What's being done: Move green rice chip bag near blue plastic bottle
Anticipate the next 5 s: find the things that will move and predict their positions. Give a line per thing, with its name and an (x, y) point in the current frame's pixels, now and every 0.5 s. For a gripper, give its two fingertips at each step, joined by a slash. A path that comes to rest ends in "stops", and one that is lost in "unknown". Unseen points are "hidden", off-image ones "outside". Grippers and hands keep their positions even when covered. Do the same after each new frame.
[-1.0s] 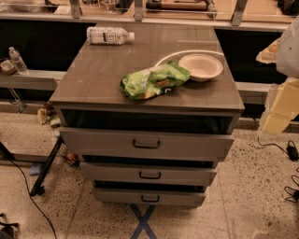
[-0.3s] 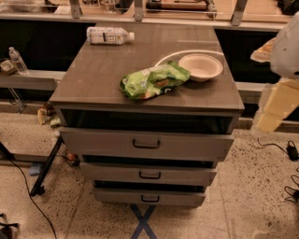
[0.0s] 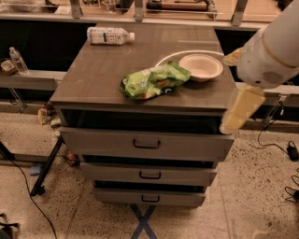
green rice chip bag: (155, 81) (155, 81) (155, 81) (155, 81) (155, 81) (153, 80) (149, 76) (145, 73) (140, 61) (139, 54) (138, 48)
robot gripper with yellow fingers: (226, 130)/(223, 61) (206, 127)/(207, 61) (201, 125)/(204, 58) (186, 109)/(193, 46) (176, 103)/(184, 44) (168, 96)/(175, 45) (162, 83)/(165, 50) (156, 70)/(156, 56) (149, 53)/(149, 47) (148, 48)/(148, 43) (148, 44)/(148, 39)

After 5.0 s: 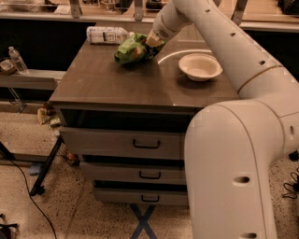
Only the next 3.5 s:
green rice chip bag: (138, 48) (137, 41) (134, 42) (130, 46) (128, 49) stops
robot gripper with yellow fingers: (148, 44)/(148, 39) (146, 38)/(146, 34) (142, 38)/(142, 34) (139, 41)/(139, 37) (130, 51)/(131, 39) (124, 59)/(127, 39) (130, 61)/(135, 38) (134, 62)/(140, 37)

